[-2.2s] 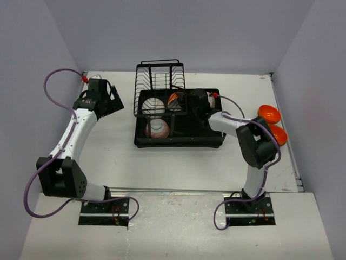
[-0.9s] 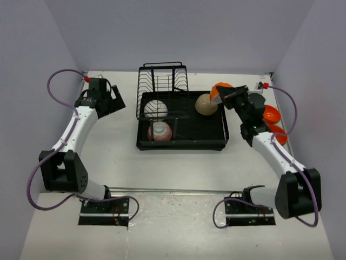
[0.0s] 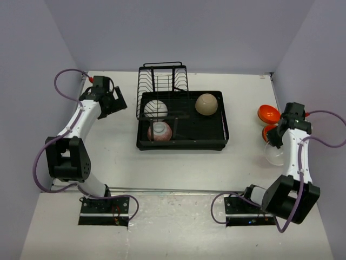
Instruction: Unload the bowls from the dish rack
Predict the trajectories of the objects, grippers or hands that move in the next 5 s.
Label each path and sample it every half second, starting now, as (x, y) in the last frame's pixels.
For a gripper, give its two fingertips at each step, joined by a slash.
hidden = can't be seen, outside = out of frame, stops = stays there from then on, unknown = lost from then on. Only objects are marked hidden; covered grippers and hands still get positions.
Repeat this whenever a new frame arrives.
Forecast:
orange bowl with white interior: (277, 153) (280, 158) stops
tan bowl with white interior: (207, 105) (207, 105) (207, 105) (207, 105) (207, 105) (207, 105) (207, 105) (207, 105) (206, 105) (195, 107) (194, 108)
robot's left gripper: (107, 115)/(124, 108) (108, 113)/(125, 106) (108, 112)/(125, 105) (114, 110)/(128, 103) (126, 105)/(126, 105) (143, 103)/(143, 103) (150, 106)/(150, 106) (150, 104)/(150, 104) (151, 101)/(151, 101) (152, 103)/(152, 103) (153, 103)/(153, 103)
robot's right gripper: (269, 142)/(270, 142) (272, 149)/(272, 150) (271, 152)/(272, 154) (271, 131)/(275, 136) (254, 105)/(257, 108) (237, 106)/(240, 108) (218, 101)/(221, 103) (213, 93)/(213, 93) (208, 100)/(208, 100) (198, 105)/(198, 105) (198, 106)/(201, 108)

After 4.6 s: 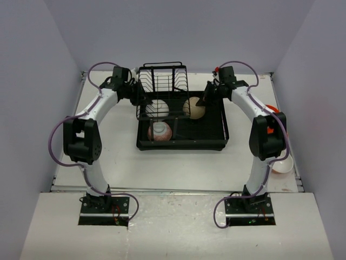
tan bowl with white interior: (194, 108) (194, 108) (194, 108) (194, 108) (193, 108) (192, 107) (189, 107) (183, 107) stops
robot's right gripper: (197, 105)/(197, 105) (198, 104)/(205, 108) (198, 104)/(211, 112) (195, 104)/(207, 113) (193, 103)/(203, 112) (192, 103)/(201, 112) (192, 101)/(201, 110) (192, 92)/(199, 100) (187, 97)/(195, 106) (186, 103)/(193, 112) (185, 102)/(194, 110)

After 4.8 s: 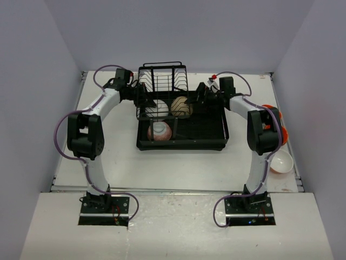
tan bowl with white interior: (182, 107) (182, 107) (181, 106) (178, 105) (175, 104) (175, 103) (173, 101) (176, 104) (190, 108) (227, 105) (257, 115)
robot's right gripper: (185, 103)/(193, 112) (185, 102)/(193, 110) (184, 102)/(191, 110) (184, 96)/(189, 104) (180, 96)/(183, 104) (179, 99)/(180, 103) (175, 99)/(175, 101) (175, 100)/(175, 101) (181, 105)/(181, 105) (199, 92)/(199, 93) (250, 107)/(251, 107)

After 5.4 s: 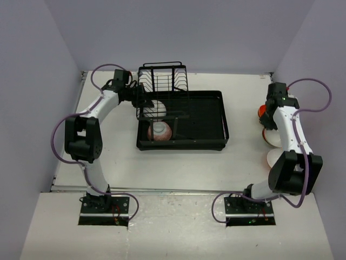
tan bowl with white interior: (276, 135) (279, 153) (282, 159) (279, 159) stops
white bowl: (155, 110) (155, 110) (155, 110) (155, 110) (155, 110) (155, 110) (155, 110) (157, 110) (164, 109) (168, 109) (169, 109)
robot's left gripper: (154, 106)/(154, 106) (153, 107)/(153, 107) (153, 107)/(153, 107) (152, 107)/(152, 107) (152, 107)/(152, 107) (150, 106)/(150, 106) (146, 103)/(146, 103) (145, 105)/(145, 105) (154, 109)/(154, 109) (157, 108)/(157, 108) (157, 106)/(157, 106)
robot's right gripper: (267, 128)/(268, 129) (273, 146)/(274, 147) (273, 151)/(274, 152) (270, 153)/(271, 154) (272, 144)/(280, 151) (257, 91)/(267, 99) (225, 96)/(234, 102) (214, 97)/(223, 102) (201, 99)/(209, 104) (185, 99)/(192, 107) (173, 104)/(180, 112)

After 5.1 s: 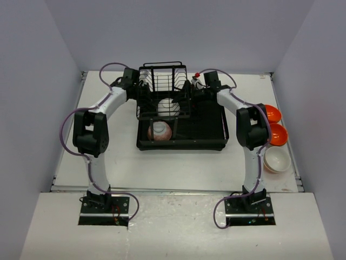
white bowl: (169, 109) (169, 109) (168, 109) (168, 107) (168, 105) (170, 109) (182, 109) (215, 97) (246, 95) (250, 108) (247, 120)
robot's left gripper: (157, 106)/(157, 106) (158, 106)/(158, 106) (158, 105)/(158, 105) (156, 105)/(156, 105) (158, 105)/(158, 105) (158, 105)/(158, 105) (155, 106)/(157, 105) (147, 103)/(150, 102) stops
robot's right gripper: (172, 103)/(180, 112) (172, 104)/(181, 113) (173, 105)/(179, 112) (173, 105)/(176, 110) (166, 104)/(167, 106) (167, 108)/(167, 109) (179, 106)/(179, 107) (207, 98)/(208, 98) (240, 91)/(241, 91) (236, 111)/(237, 112) (237, 122)/(238, 122)

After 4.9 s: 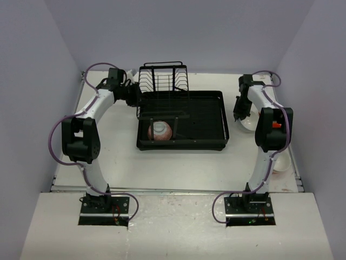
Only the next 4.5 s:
pink patterned bowl: (159, 132) (159, 132) (159, 132) (159, 132) (159, 132) (160, 131) (165, 130) (171, 129) stops
robot's left gripper: (147, 104)/(149, 104) (146, 102)/(147, 102) (144, 104)/(146, 103) (140, 106)/(140, 106) (146, 124)/(146, 124) (150, 131)/(150, 131) (154, 134)/(154, 134) (159, 128)/(159, 128) stops
robot's right gripper: (237, 121)/(238, 122) (234, 124)/(236, 124) (230, 120)/(238, 121) (237, 103)/(238, 103) (209, 103)/(209, 103) (198, 107)/(198, 107) (192, 112)/(192, 112) (185, 119)/(195, 123) (177, 121)/(189, 127) (176, 124)/(187, 131)

